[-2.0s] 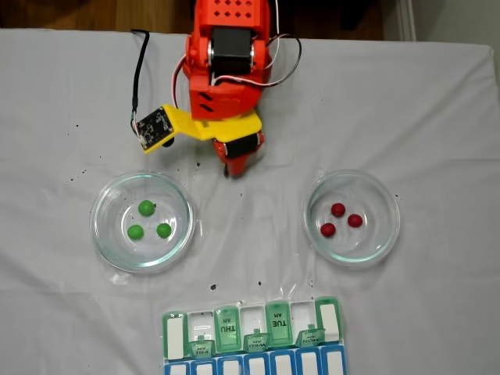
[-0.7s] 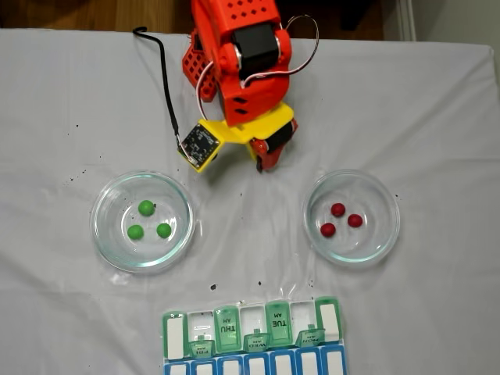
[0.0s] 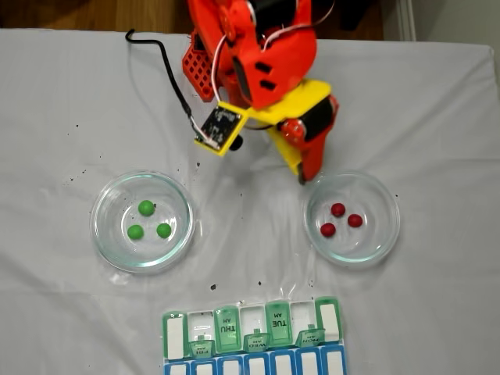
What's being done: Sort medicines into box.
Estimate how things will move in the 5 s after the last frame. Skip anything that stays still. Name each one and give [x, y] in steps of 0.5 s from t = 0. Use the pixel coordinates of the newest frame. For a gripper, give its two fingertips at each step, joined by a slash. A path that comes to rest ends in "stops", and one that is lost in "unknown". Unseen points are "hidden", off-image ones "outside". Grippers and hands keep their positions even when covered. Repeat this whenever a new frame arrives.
gripper: [298, 184]/[298, 184] [341, 192]/[341, 192] [368, 205]/[368, 205] [361, 202]/[363, 204] [367, 223]/[374, 230] [360, 217]/[365, 222] [359, 219]/[367, 226] [353, 218]/[362, 226] [352, 214]/[360, 221] [350, 212]/[356, 218] [354, 203]/[361, 209]

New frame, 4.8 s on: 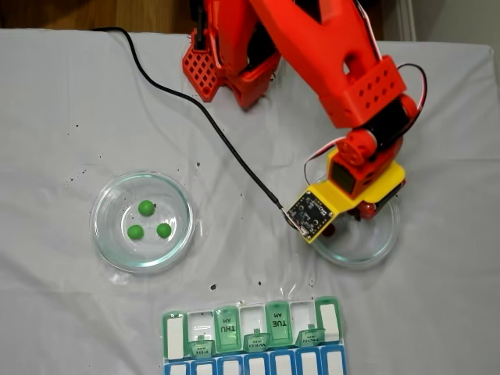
red pill: [352, 211] [362, 229] [336, 267] [310, 305] [303, 316] [298, 313] stops
gripper: [348, 204]/[354, 210] [359, 226]/[365, 233] [317, 286]/[321, 295] [307, 304]/[311, 313] [311, 321]/[318, 333] [310, 315]/[313, 320] [328, 235]/[328, 235] [333, 195]/[342, 206] [326, 196]/[338, 210] [326, 199]/[337, 213] [327, 198]/[335, 208]

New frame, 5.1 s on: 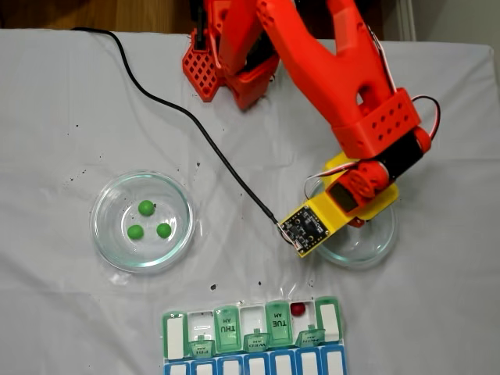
gripper: [327, 198]/[335, 208] [324, 196]/[332, 206] [322, 192]/[328, 199] [349, 222]/[355, 230] [287, 287]/[290, 297] [250, 310]/[252, 320] [249, 315]/[254, 339] [250, 299]/[253, 311] [325, 243]/[326, 243] [326, 210]/[338, 221] [325, 216]/[340, 232]

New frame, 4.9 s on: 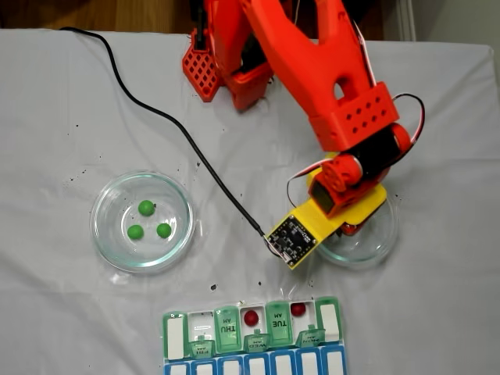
gripper: [325, 215]/[339, 230] [322, 229]/[341, 248] [322, 233]/[331, 242] [319, 238]/[333, 251] [319, 238]/[341, 254] [314, 235]/[328, 246] [304, 238]/[323, 250] [301, 246]/[319, 254] [298, 247]/[315, 255] [307, 237]/[314, 241] [331, 243]/[339, 248]

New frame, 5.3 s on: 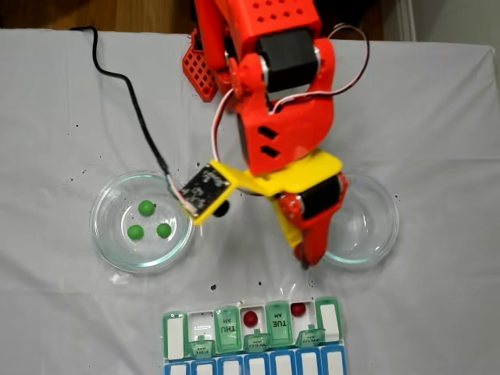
red pill: [301, 252] hidden hidden hidden hidden [197, 320] stops
gripper: [301, 256]/[308, 262] [213, 301]/[215, 309] [195, 317]/[197, 326] [199, 329]/[202, 345] [199, 324]/[204, 343] [165, 271]/[166, 271] [149, 238]/[152, 243] [146, 226]/[154, 245] [153, 215]/[161, 236] [158, 223]/[166, 247] [162, 226]/[169, 247]

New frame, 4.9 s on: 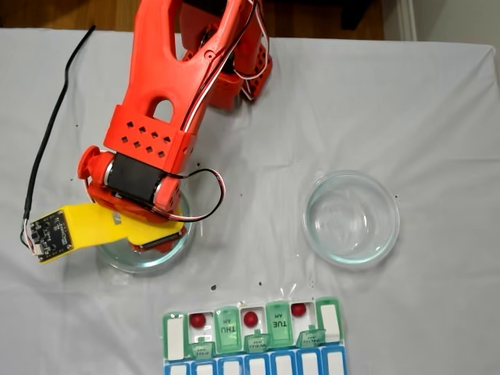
green pill: hidden hidden hidden hidden hidden hidden hidden [288, 268] [294, 290] [292, 300] [295, 304]
gripper: [160, 226]/[167, 249] [166, 226]/[172, 245] [168, 228]/[173, 247] [173, 227]/[178, 245] [179, 226]/[182, 235] [185, 225]/[188, 233] [198, 268]/[201, 277] [289, 270]/[294, 276] [296, 296]/[302, 303] [292, 303]/[297, 309] [302, 309]/[307, 316]

